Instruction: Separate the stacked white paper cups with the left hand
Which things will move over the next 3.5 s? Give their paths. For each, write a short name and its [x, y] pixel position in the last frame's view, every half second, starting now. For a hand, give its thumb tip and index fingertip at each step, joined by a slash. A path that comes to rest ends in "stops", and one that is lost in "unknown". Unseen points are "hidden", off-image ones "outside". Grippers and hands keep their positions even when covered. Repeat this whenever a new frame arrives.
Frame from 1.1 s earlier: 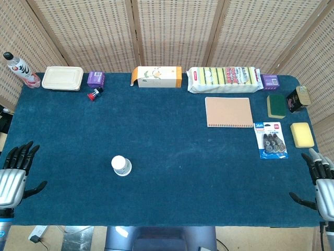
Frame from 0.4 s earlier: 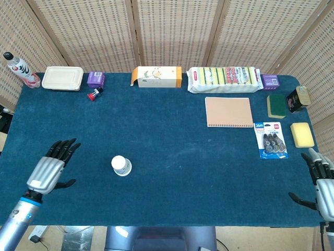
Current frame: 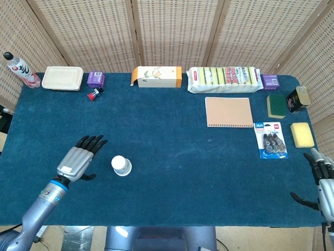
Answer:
white paper cup: [121, 165] [121, 165] [121, 165] [120, 164] [110, 159] [100, 158] [103, 162] [106, 163]
left robot hand: [96, 175]/[108, 141] [113, 174]/[124, 150] [115, 172]/[125, 152] [115, 171]/[123, 154] [104, 167]/[111, 149] [93, 165]/[99, 147] [98, 168]/[104, 147] [101, 169]/[109, 143]

